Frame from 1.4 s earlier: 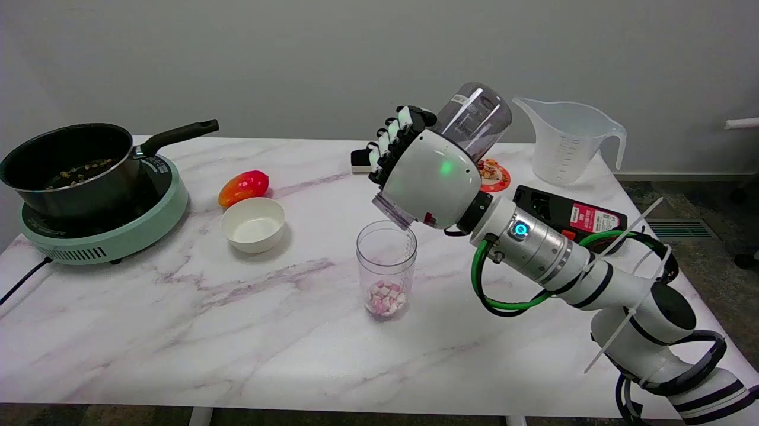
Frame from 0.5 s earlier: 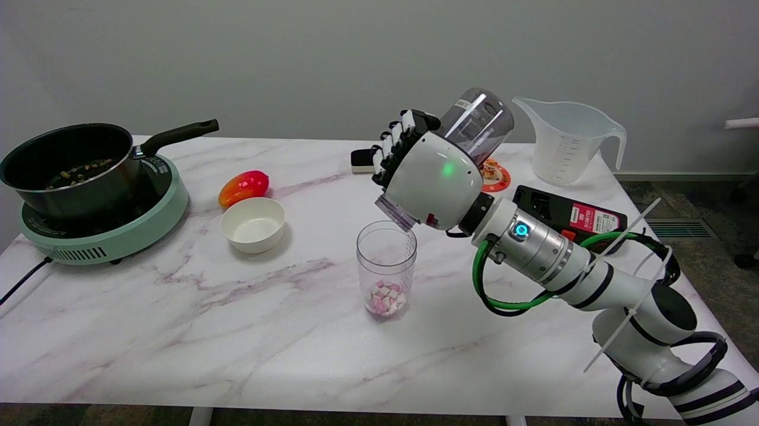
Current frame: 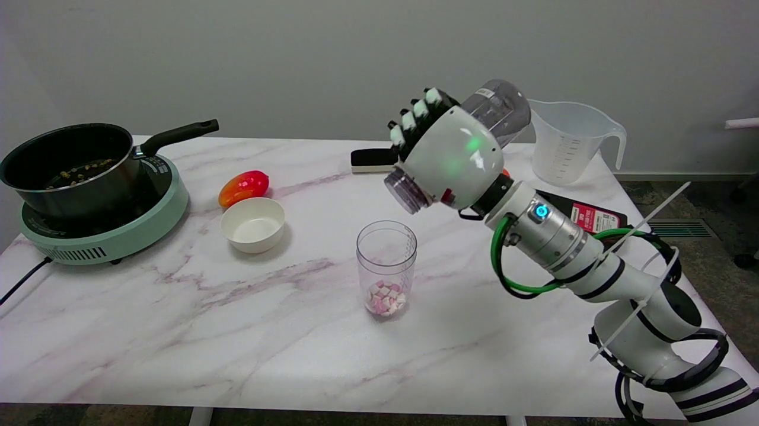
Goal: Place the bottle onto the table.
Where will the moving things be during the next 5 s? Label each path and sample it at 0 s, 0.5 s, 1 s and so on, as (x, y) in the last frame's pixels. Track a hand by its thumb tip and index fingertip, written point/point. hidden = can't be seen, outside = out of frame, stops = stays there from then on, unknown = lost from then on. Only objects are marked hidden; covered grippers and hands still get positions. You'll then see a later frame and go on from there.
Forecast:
clear bottle with beige sleeve: (458, 146) (503, 125) (548, 105) (572, 104) (572, 105) (549, 109) (514, 118) (479, 127) (451, 136) (428, 148) (409, 164)
white five-fingered robot hand: (451, 179)/(400, 147) (482, 161)/(464, 110) (514, 143)/(528, 73) (531, 134)/(565, 61) (533, 123)/(574, 66) (515, 121)/(555, 75) (485, 129)/(519, 86) (455, 136)/(484, 96) (429, 146)/(452, 105) (407, 164)/(425, 116) (390, 185)/(399, 130)

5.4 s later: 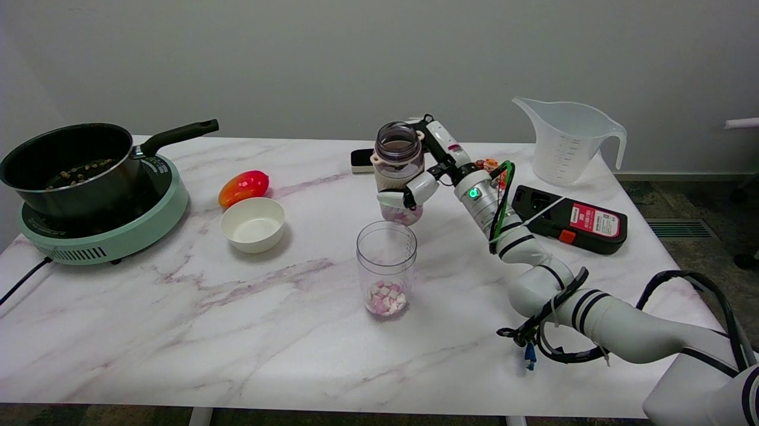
clear bottle with beige sleeve: (400, 174) (398, 174) (411, 177) (418, 176) (418, 173) (414, 174) (412, 177) (412, 182) (413, 186) stops
white five-fingered robot hand: (379, 196)/(388, 140) (378, 196)/(388, 140) (390, 194)/(403, 144) (396, 190)/(411, 143) (395, 188)/(409, 140) (392, 191)/(404, 140) (390, 195)/(400, 141) (391, 199)/(396, 142) (391, 203)/(393, 143) (392, 204)/(394, 143) (401, 210)/(401, 139)

